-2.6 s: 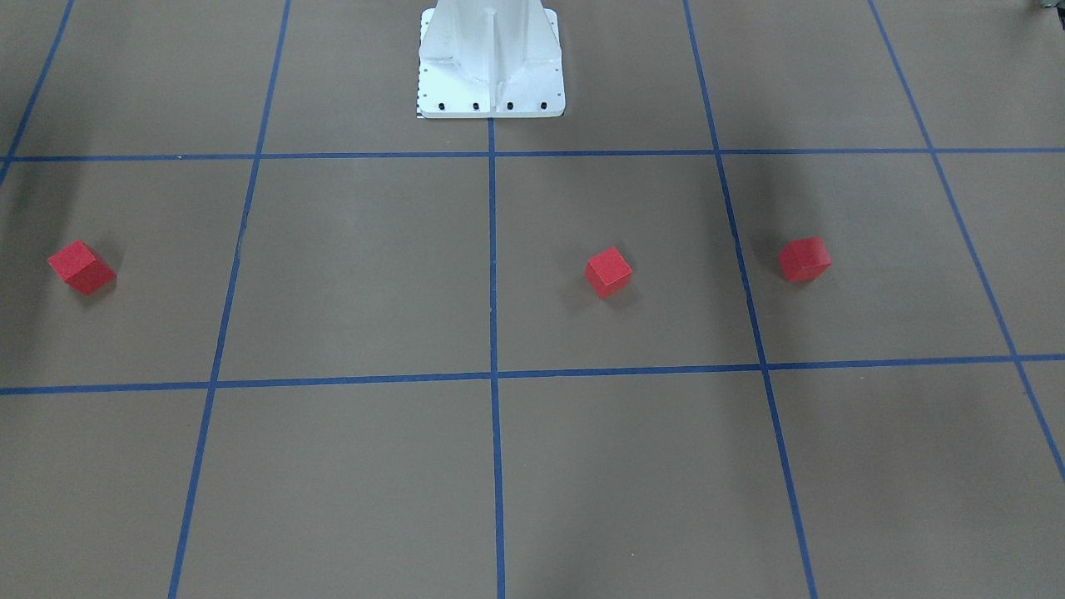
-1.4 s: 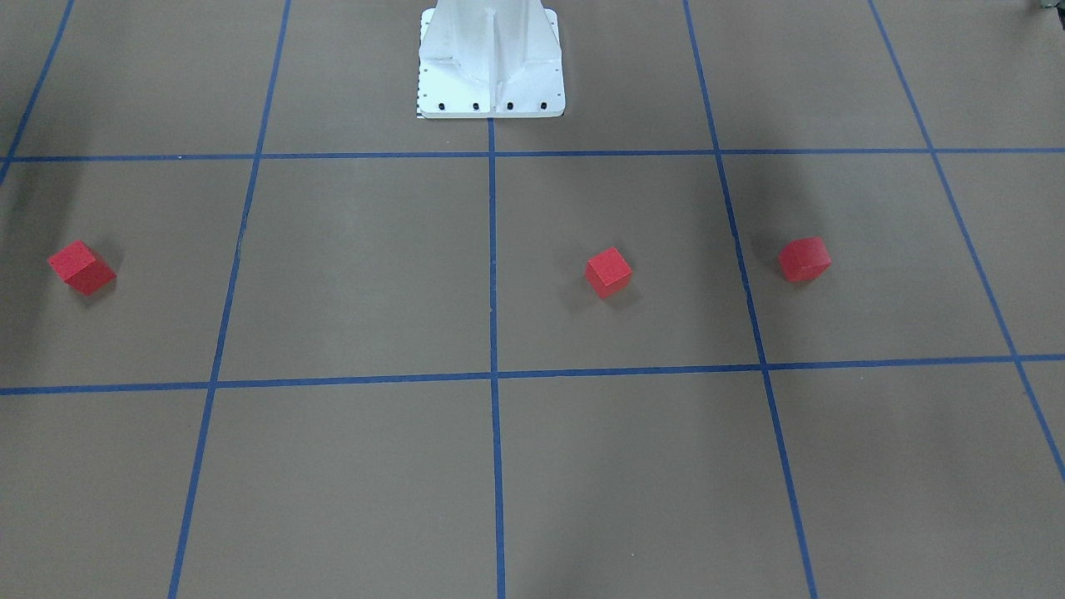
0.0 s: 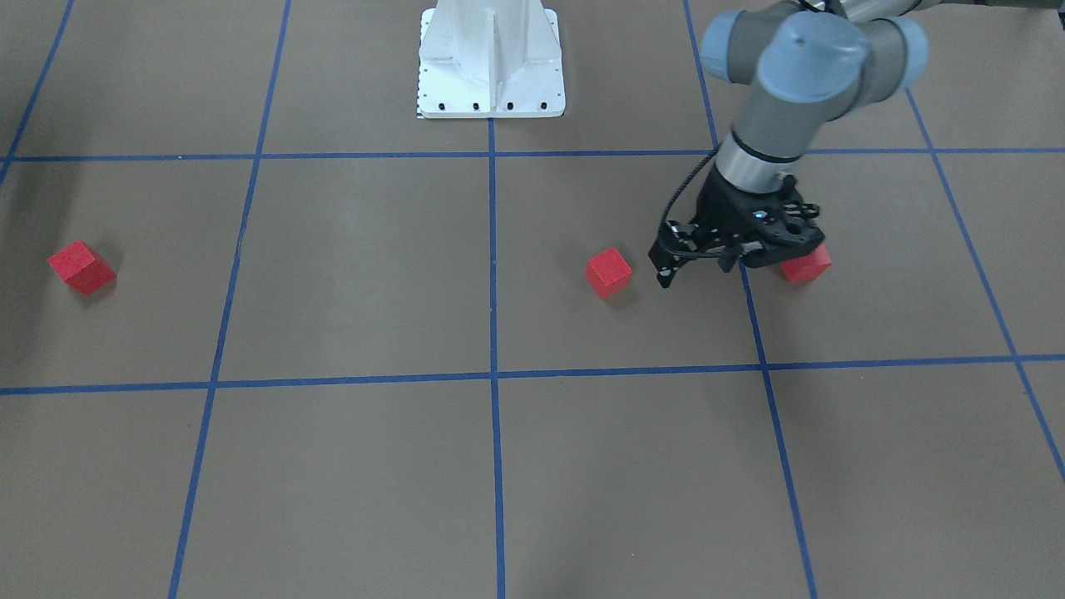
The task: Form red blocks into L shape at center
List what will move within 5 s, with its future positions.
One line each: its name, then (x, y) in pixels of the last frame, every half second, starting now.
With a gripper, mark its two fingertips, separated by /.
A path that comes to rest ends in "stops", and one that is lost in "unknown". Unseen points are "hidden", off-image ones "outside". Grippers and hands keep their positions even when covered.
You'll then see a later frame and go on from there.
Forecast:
red block: (609, 271) (609, 271) (609, 271) (609, 271) (609, 271) (609, 271) (593, 277) (566, 286) (539, 303) (514, 334) (498, 339)
robot's left gripper: (721, 270)/(664, 283) (643, 245)/(590, 263) (635, 254)/(583, 273) (635, 258)/(584, 278) (635, 261)/(585, 281) (631, 263)/(587, 281) (615, 266)/(585, 277) (600, 267)/(566, 272) (543, 303)/(507, 304) (521, 340)/(486, 340) (517, 342)/(481, 341)

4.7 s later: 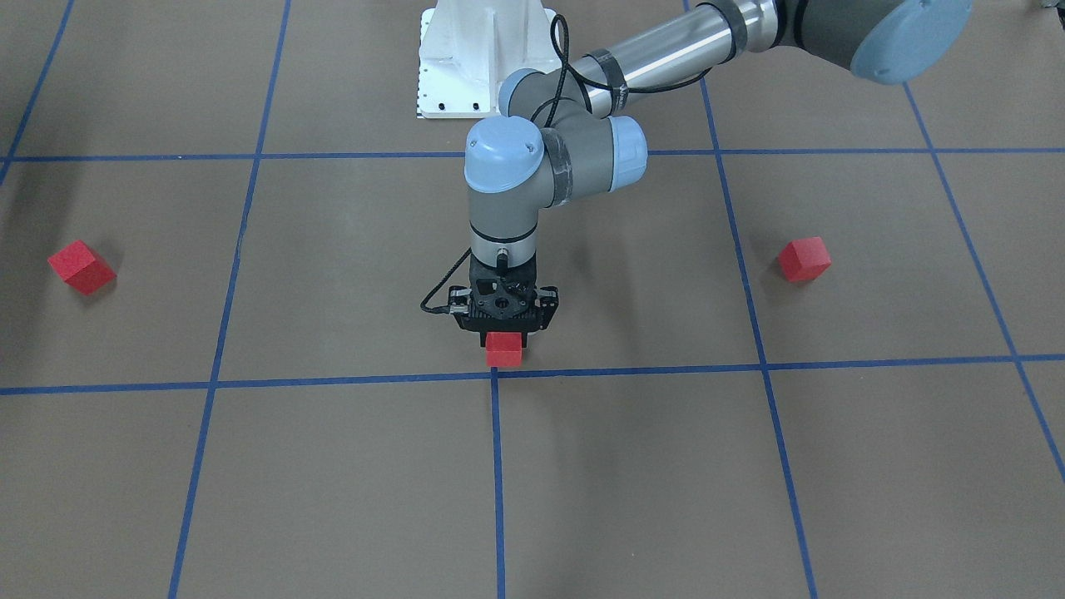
red block: (504, 346) (494, 334) (491, 319) (489, 303) (492, 299) stops
robot's left gripper: (521, 344)/(486, 343) (512, 336)/(477, 335) (508, 308)/(474, 308) (507, 300)/(474, 301) (509, 296)/(476, 297) (517, 290)/(467, 291) (533, 282)/(471, 283) (626, 292)/(555, 297) (809, 327)/(729, 327) (879, 340)/(794, 338) (883, 341)/(798, 339)
robot's right gripper: outside outside outside outside outside outside outside outside (22, 239)/outside (90, 246)/(34, 284) (98, 249)/(43, 286)

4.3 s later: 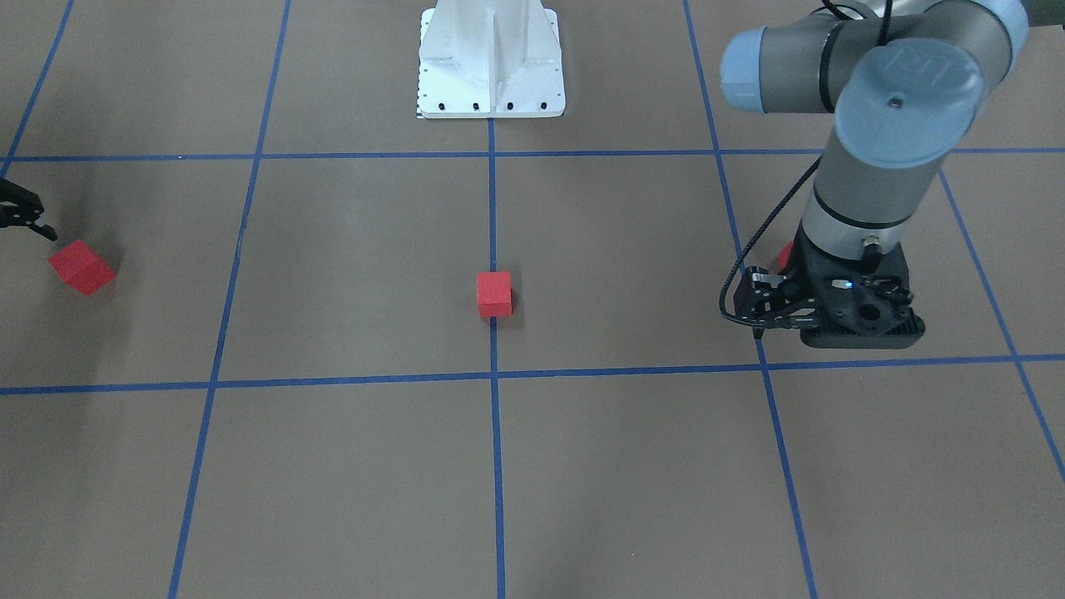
red block: (82, 268) (82, 268) (82, 268) (82, 268) (82, 268) (137, 260) (212, 250) (287, 240) (363, 233) (440, 227) (492, 226)
robot's left gripper: (862, 337)/(778, 335) (883, 341)/(797, 338) (883, 341)/(798, 339) (883, 342)/(798, 339) (881, 343)/(797, 340) (880, 345)/(797, 343) (886, 345)/(803, 343) (922, 351)/(840, 347) (954, 333)/(882, 327) (947, 316)/(882, 320) (941, 313)/(877, 318)
robot's right gripper: (76, 240)/(20, 279) (93, 250)/(36, 287) (104, 248)/(51, 285) (103, 251)/(55, 283) (102, 252)/(59, 280) (100, 254)/(69, 274) (116, 252)/(80, 273) (250, 241)/(210, 256) (406, 213)/(368, 221) (454, 212)/(418, 220) (518, 216)/(484, 219)

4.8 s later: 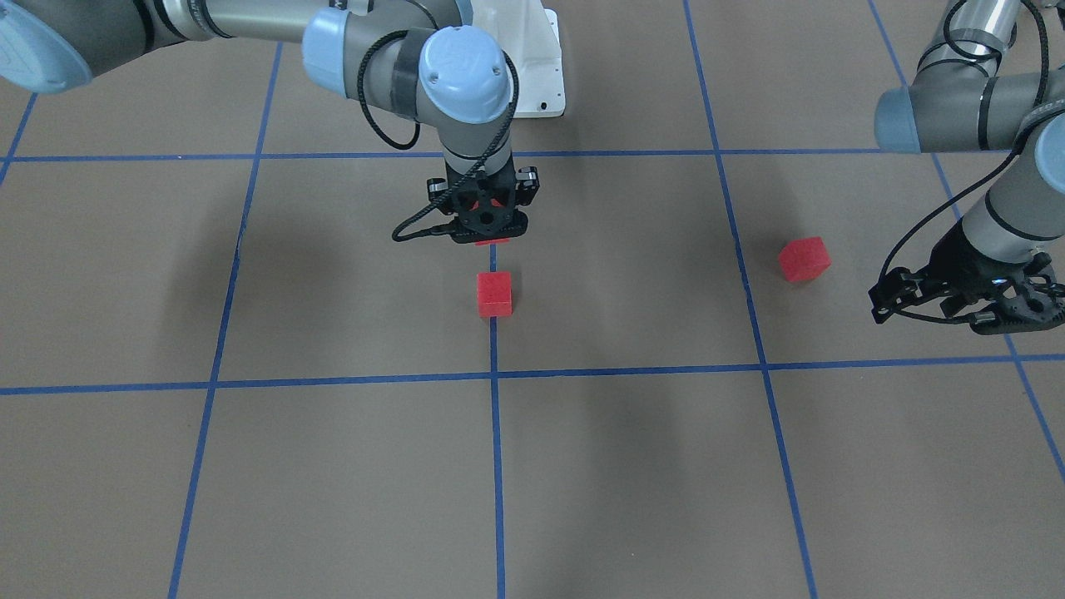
red block: (491, 223) (493, 233) (496, 243) (497, 252) (496, 254) (494, 257) stops
robot's right gripper: (502, 214)/(468, 219) (527, 230)/(494, 233) (525, 239)/(492, 239) (516, 243)/(484, 242) (514, 245)/(482, 244) (508, 247)/(476, 246) (506, 248)/(473, 247) (507, 251)/(474, 251) stops

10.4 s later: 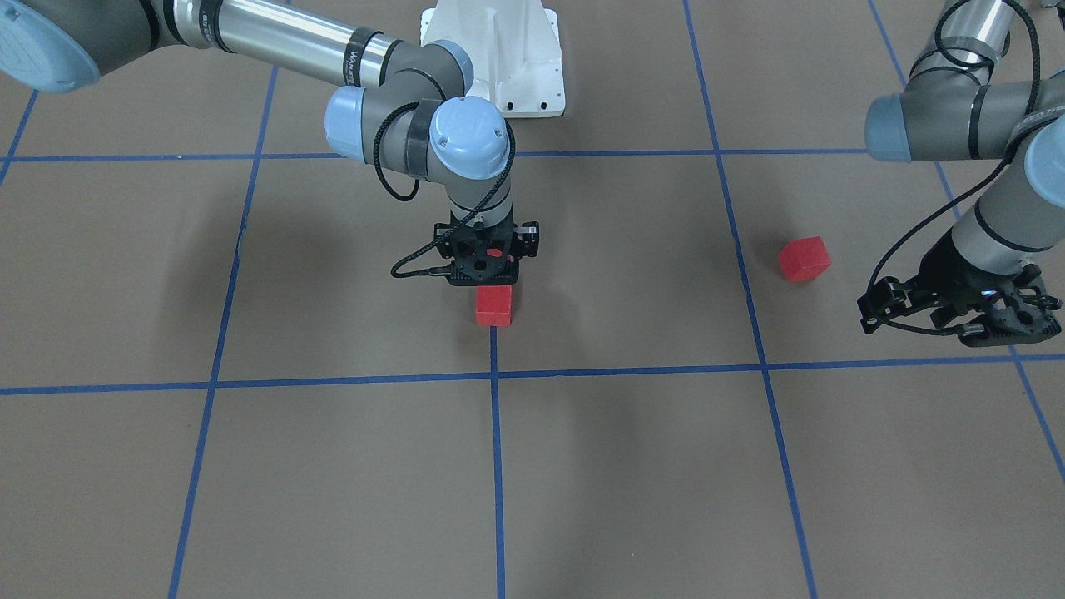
robot's left gripper: (932, 324)/(867, 328) (930, 324)/(865, 328) (894, 301)/(833, 310) (848, 255)/(792, 263) (832, 246)/(777, 251) (834, 248)/(778, 251) (838, 251)/(782, 255) (837, 256)/(782, 261) (838, 257)/(785, 262) (832, 256)/(785, 262) (819, 254)/(787, 257)
robot's right gripper: (514, 263)/(469, 264) (515, 265)/(462, 266) (477, 264)/(414, 262) (412, 277)/(344, 277) (399, 283)/(331, 282) stops

